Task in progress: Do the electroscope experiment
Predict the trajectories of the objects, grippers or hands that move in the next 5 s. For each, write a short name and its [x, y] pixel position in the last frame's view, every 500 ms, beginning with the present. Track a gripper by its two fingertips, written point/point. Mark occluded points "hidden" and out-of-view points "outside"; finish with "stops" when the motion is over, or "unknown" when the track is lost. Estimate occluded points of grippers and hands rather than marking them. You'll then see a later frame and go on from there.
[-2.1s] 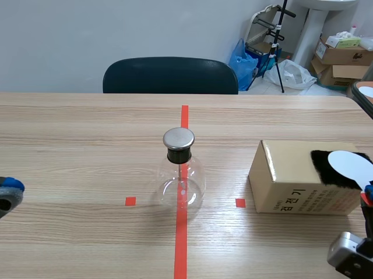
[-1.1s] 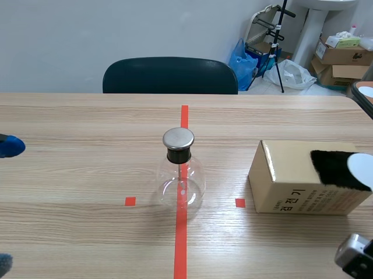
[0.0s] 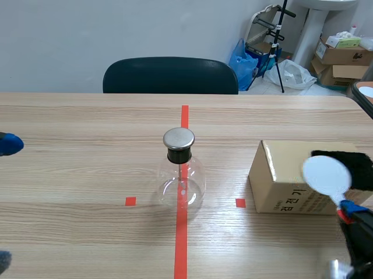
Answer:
white round plastic paddle: [328, 178] [354, 177] [339, 181] [340, 178] [353, 176] [371, 178] [372, 179] [349, 180] [357, 181] [365, 179] [354, 175]
robot's right gripper: [351, 211]/[352, 210] [360, 211]/[360, 210] [359, 217]/[360, 216] [359, 216]/[360, 215] outside [352, 214]/[352, 214] [372, 216]/outside outside [355, 217]/[355, 216] outside [362, 213]/[363, 212]

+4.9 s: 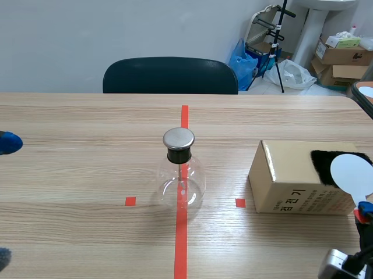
white round plastic paddle: [355, 177] [352, 166] [343, 126] [316, 104] [288, 96] [258, 106] [248, 119] [246, 124] stops
robot's left gripper: [17, 147]/[3, 245] [17, 147]/[3, 245] [17, 146]/[3, 244] [18, 148]/[4, 245] [66, 221]/[66, 221] [133, 202]/[133, 202] [143, 185]/[143, 185] stops
robot's right gripper: [362, 213]/[363, 212] [364, 207]/[364, 206] [358, 163]/[358, 162] [325, 136]/[325, 136] [296, 123]/[296, 123] [264, 131]/[264, 131] [250, 152]/[250, 151] [251, 151]/[251, 151] [252, 146]/[252, 146] stops

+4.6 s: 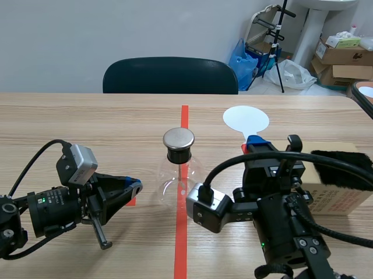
white round plastic paddle: [247, 121] [246, 121] [246, 121] [246, 121] [246, 121] [242, 122] [221, 126] [184, 135] [175, 137] [175, 137] [185, 134]
robot's right gripper: [252, 146]/[252, 146] [252, 146]/[252, 146] [251, 146]/[251, 146] [251, 146]/[251, 146] [251, 146]/[251, 146] [251, 146]/[251, 146] [228, 150]/[228, 150] [195, 161]/[196, 161] stops

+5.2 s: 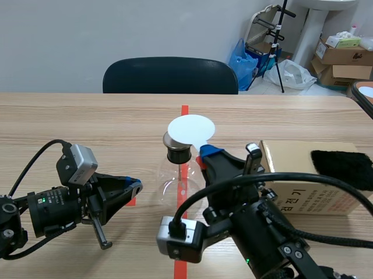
white round plastic paddle: [192, 131] [247, 119] [263, 120] [266, 121] [220, 125] [192, 137] [186, 139] [182, 140] [208, 133] [241, 124] [270, 116]
robot's right gripper: [206, 157]/[206, 156] [252, 144]/[253, 144] [276, 144]/[276, 143] [270, 144]/[271, 143] [224, 149]/[224, 148] [206, 161]/[206, 160] [200, 163]/[200, 162] [197, 164]/[197, 164] [197, 164]/[197, 164] [232, 145]/[232, 145] [272, 141]/[273, 141]

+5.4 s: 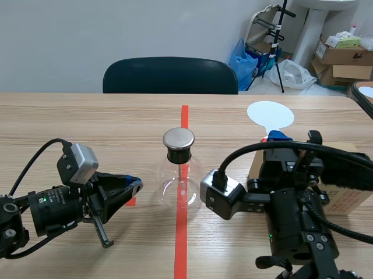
white round plastic paddle: [270, 116] [270, 116] [270, 116] [270, 116] [270, 116] [270, 116] [270, 116] [270, 116] [268, 117] [227, 120] [191, 129]
robot's right gripper: [272, 142]/[273, 141] [272, 142]/[273, 141] [272, 142]/[273, 141] [272, 142]/[273, 141] [272, 142]/[273, 141] [272, 142]/[273, 141] [272, 142]/[273, 141] [272, 142]/[273, 141] [270, 142]/[270, 141] [233, 146]/[233, 145] [203, 155]/[203, 154]

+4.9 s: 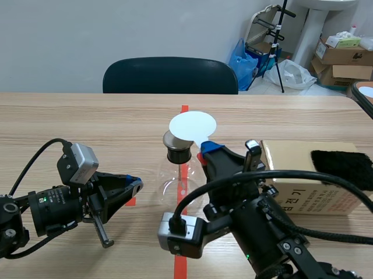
white round plastic paddle: [194, 128] [181, 132] [178, 133] [179, 136] [179, 137] [179, 137] [179, 137] [179, 137] [179, 137] [180, 136] [182, 135]
robot's right gripper: [206, 154]/[206, 153] [195, 159]/[195, 158] [195, 159]/[195, 158] [195, 161]/[195, 160] [195, 161]/[195, 160] [195, 161]/[195, 160] [195, 161]/[195, 160] [195, 161]/[195, 160] [195, 161]/[195, 160] [195, 161]/[195, 160] [202, 158]/[202, 157]

